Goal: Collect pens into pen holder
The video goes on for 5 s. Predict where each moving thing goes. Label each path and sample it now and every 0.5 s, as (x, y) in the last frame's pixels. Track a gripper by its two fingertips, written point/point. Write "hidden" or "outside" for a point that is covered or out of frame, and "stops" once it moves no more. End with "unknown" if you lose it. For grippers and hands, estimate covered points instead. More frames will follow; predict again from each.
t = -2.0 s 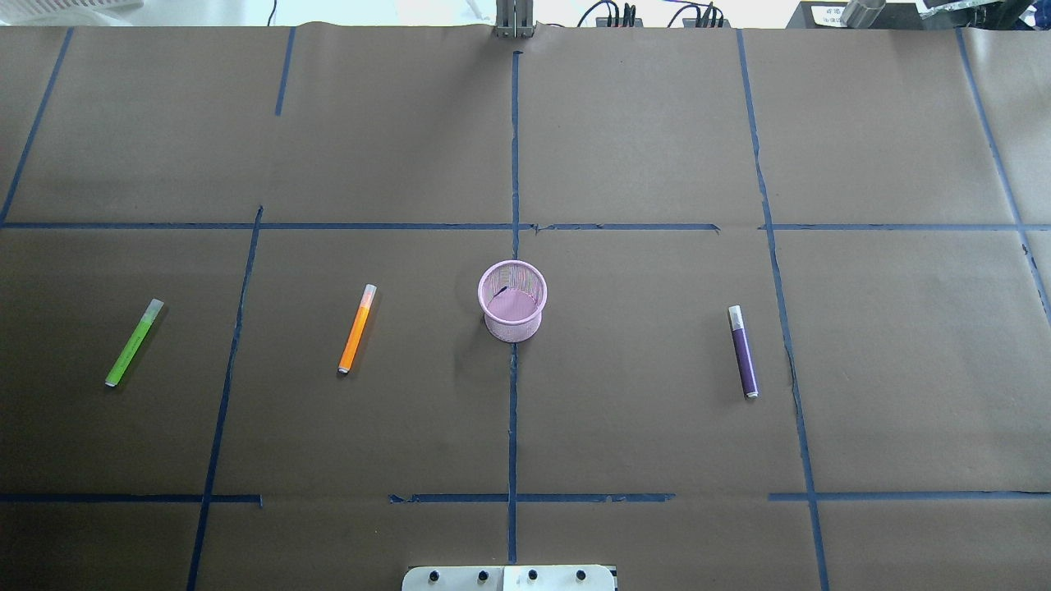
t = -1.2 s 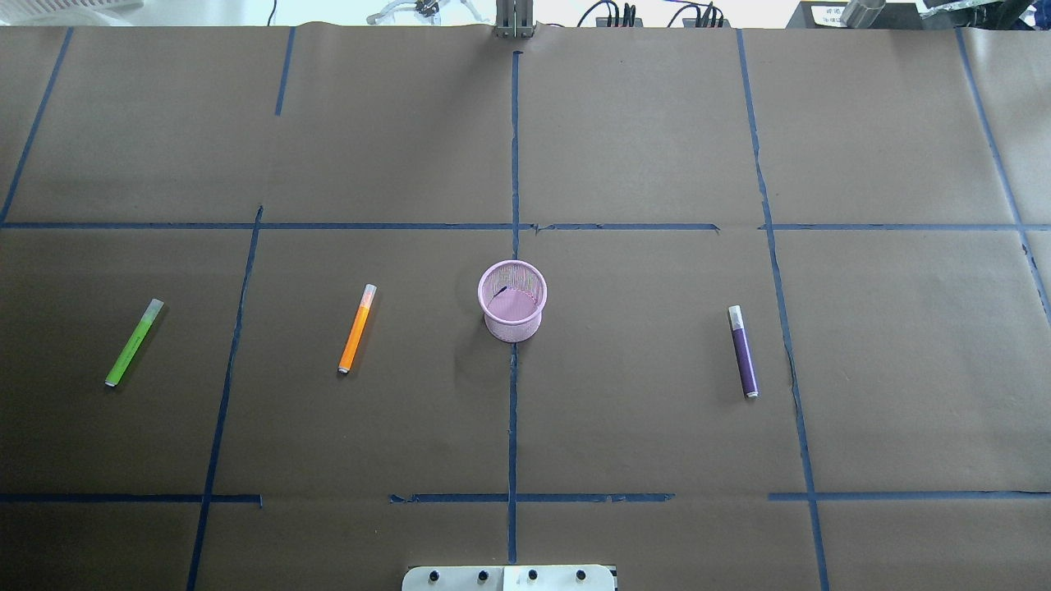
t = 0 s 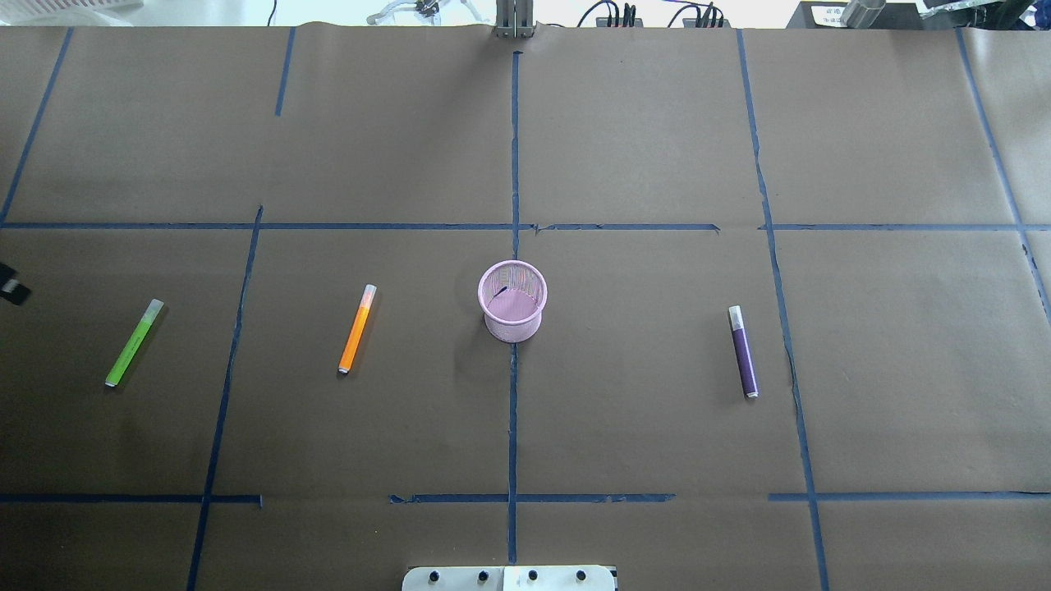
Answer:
green pen: (135, 343) (135, 343) (135, 343) (135, 343) (134, 343) (133, 342) (175, 314) (310, 262) (421, 228) (482, 250) hidden
robot's left gripper: outside (52, 297)/(102, 319) (102, 309)/(148, 333) (119, 317)/(154, 336) (129, 326)/(152, 339) (136, 332)/(145, 337) (169, 310)/(177, 314) (295, 251)/(305, 255) (431, 216)/(442, 219) (515, 259)/(527, 263) (512, 239)/(524, 242)

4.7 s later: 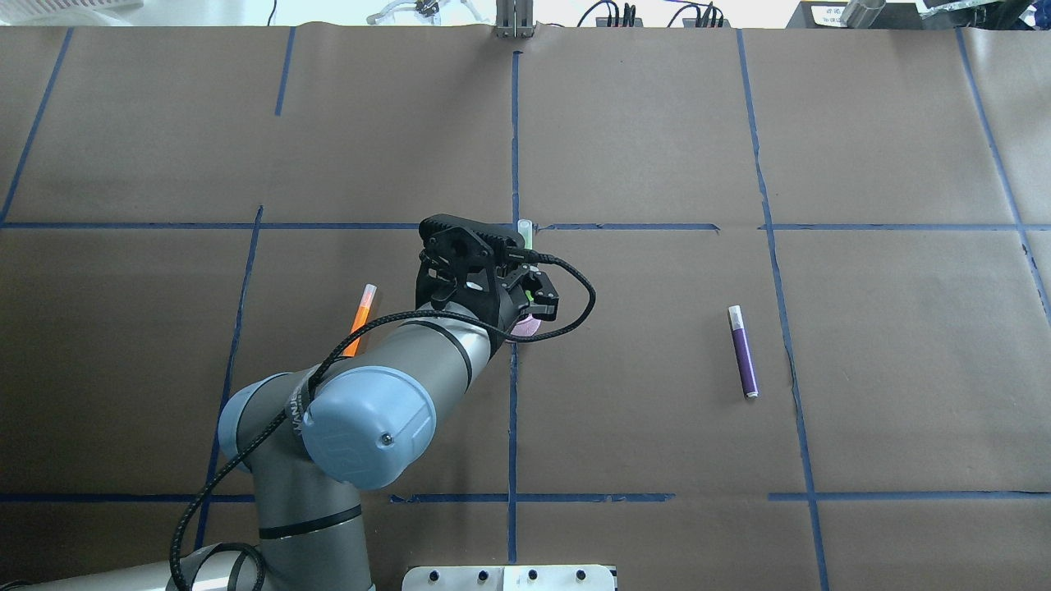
green pen: (525, 274) hidden hidden (511, 294) stops
robot's left gripper: (518, 253)/(531, 257) (509, 236)/(522, 239) (498, 237)/(538, 246) (479, 219)/(548, 234) (462, 203)/(532, 216) stops

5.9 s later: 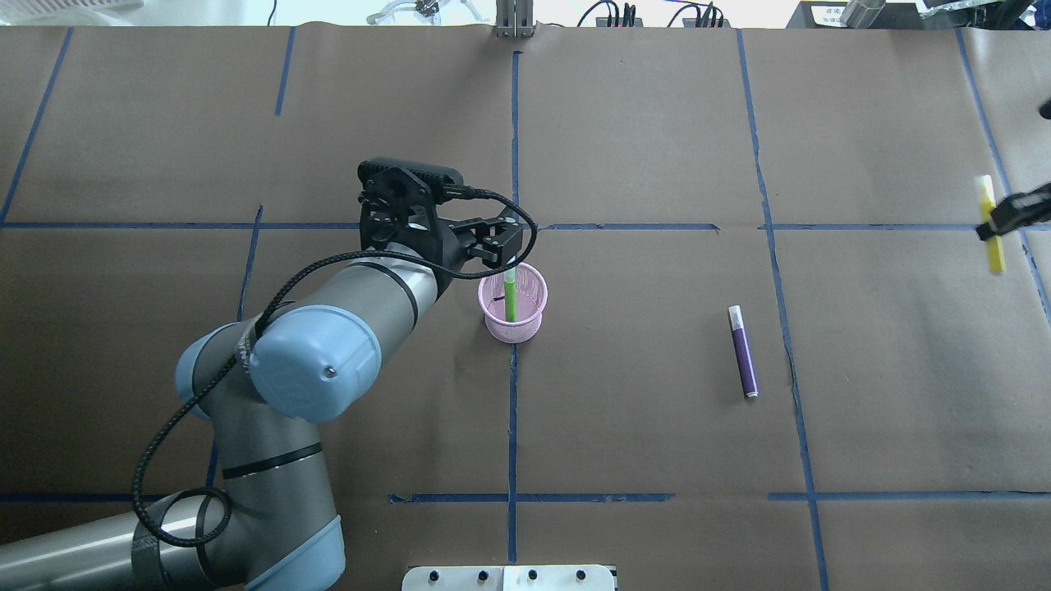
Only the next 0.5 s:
yellow pen: (990, 225) (715, 207)
robot's left gripper: (419, 196)/(488, 210) (384, 202)/(448, 218)
robot's right gripper: (896, 203)/(907, 202) (676, 195)/(688, 196)

